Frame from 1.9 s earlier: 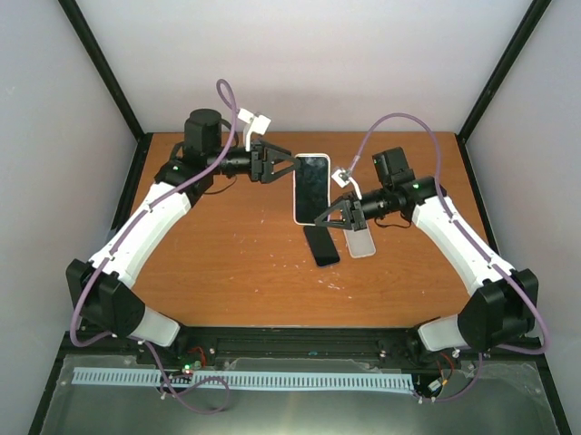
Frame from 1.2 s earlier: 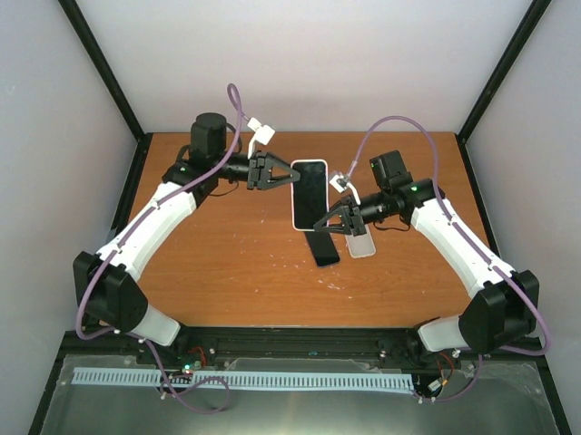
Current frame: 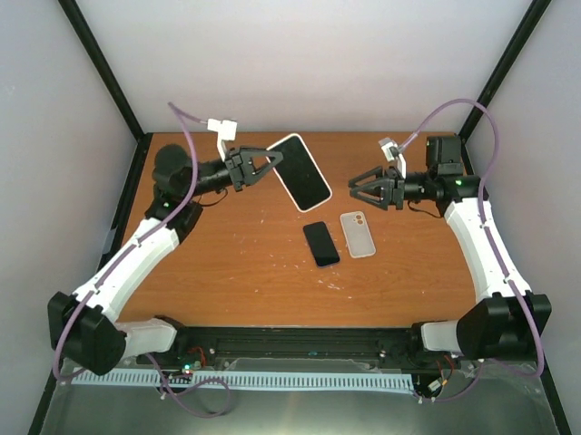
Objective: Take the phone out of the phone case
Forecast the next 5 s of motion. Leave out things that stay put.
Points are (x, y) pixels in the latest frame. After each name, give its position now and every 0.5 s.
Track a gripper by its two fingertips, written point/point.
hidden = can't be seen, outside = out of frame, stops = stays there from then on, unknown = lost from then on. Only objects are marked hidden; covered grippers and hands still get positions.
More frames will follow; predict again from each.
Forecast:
blue phone with black screen: (300, 173) (299, 158) (303, 152) (305, 154) (308, 157) (309, 157) (310, 157) (316, 156) (320, 156) (320, 162) (320, 175)
whitish phone case: (300, 173) (299, 158) (303, 152) (305, 154) (308, 157) (309, 157) (310, 157) (316, 156) (320, 156) (320, 162) (320, 175)
robot's left gripper: (283, 154)/(283, 155) (277, 142)/(277, 143) (281, 141)/(280, 141) (282, 141)/(282, 141) (285, 144)/(284, 144) (286, 145)/(286, 145) (290, 145)/(288, 146) (298, 143)/(297, 142) (303, 145)/(302, 144) (301, 143)/(300, 143) (308, 148)/(306, 148)
robot's right gripper: (351, 192)/(350, 184) (352, 160)/(350, 160) (346, 165)/(341, 165) (345, 162)/(341, 162) (344, 160)/(340, 161) (342, 164)/(339, 164) (343, 161)/(342, 161) (347, 161)/(346, 162) (350, 167)/(350, 167) (330, 177)/(332, 174) (326, 189)/(326, 189)

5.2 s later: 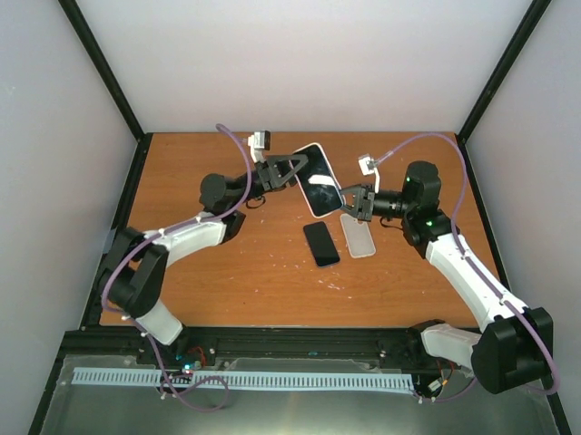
blue phone with black screen: (320, 180) (337, 183) (345, 190) (352, 197) (355, 199) (357, 200) (356, 203) (346, 205) (334, 206) (324, 211) (308, 216)
whitish phone case: (320, 180) (337, 183) (346, 190) (354, 197) (356, 199) (359, 199) (357, 203) (347, 205) (335, 206) (326, 210) (310, 215)
robot's left gripper: (314, 160)/(307, 158) (281, 165)/(300, 156) (314, 198)/(338, 192) (338, 198)/(362, 194) (344, 206)/(368, 203) (343, 205)/(366, 202) (343, 206)/(363, 203) (334, 210)/(357, 205) (319, 209)/(342, 203) (311, 216)/(330, 210) (293, 219)/(312, 213)
robot's right gripper: (327, 196)/(327, 195) (344, 197)/(345, 197) (359, 213)/(361, 213) (361, 214)/(363, 213) (361, 213)/(364, 213) (363, 214)/(366, 213) (364, 215)/(366, 215) (354, 216)/(357, 216) (339, 210)/(341, 209) (332, 217)/(335, 217) (317, 218)/(319, 217)

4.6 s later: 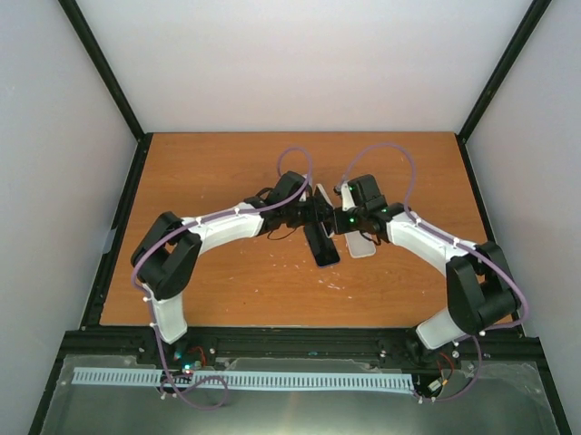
blue phone with black screen: (322, 212) (306, 217) (296, 218) (290, 218) (288, 219) (284, 220) (279, 217) (257, 218) (240, 218) (241, 225) (260, 239)
whitish phone case: (324, 211) (308, 216) (298, 217) (292, 217) (291, 216) (289, 214) (286, 209) (292, 189) (338, 179) (387, 186) (411, 204)
robot's left gripper: (309, 217)/(328, 211) (292, 219)/(310, 213) (279, 230)/(295, 223) (279, 229)/(295, 222) (277, 230)/(287, 224) (278, 227)/(283, 225) (278, 221)/(280, 220) (248, 225)/(250, 224) (235, 221)/(236, 221) (242, 224)/(244, 224) (262, 238)/(264, 239)
robot's right gripper: (331, 218)/(334, 217) (315, 218)/(318, 217) (299, 226)/(301, 225) (298, 224)/(300, 223) (293, 225)/(295, 224) (290, 224)/(293, 223) (288, 221)/(290, 220) (303, 202)/(305, 200) (334, 177)/(337, 176) (405, 196)/(407, 196) (421, 212)/(423, 212)

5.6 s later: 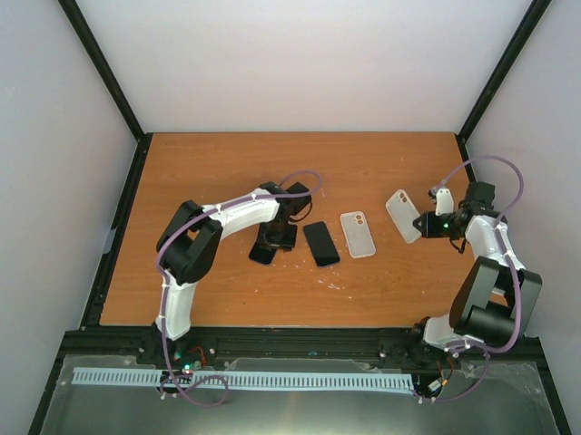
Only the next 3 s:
blue phone with black screen: (268, 242) (268, 242) (268, 242) (275, 243) (281, 244) stops
whitish phone case: (405, 217) (400, 230) (397, 238) stops
robot's left gripper: (271, 249)/(285, 251) (237, 237)/(264, 236) (246, 245)/(271, 243) (269, 255)/(292, 254) (252, 247)/(278, 247) (223, 158)/(257, 158) (195, 102)/(235, 100)
robot's right gripper: (415, 224)/(417, 224) (409, 239)/(412, 239) (399, 254)/(410, 256) (402, 255)/(417, 253) (406, 243)/(421, 240) (425, 182)/(455, 179) (451, 140)/(496, 139)

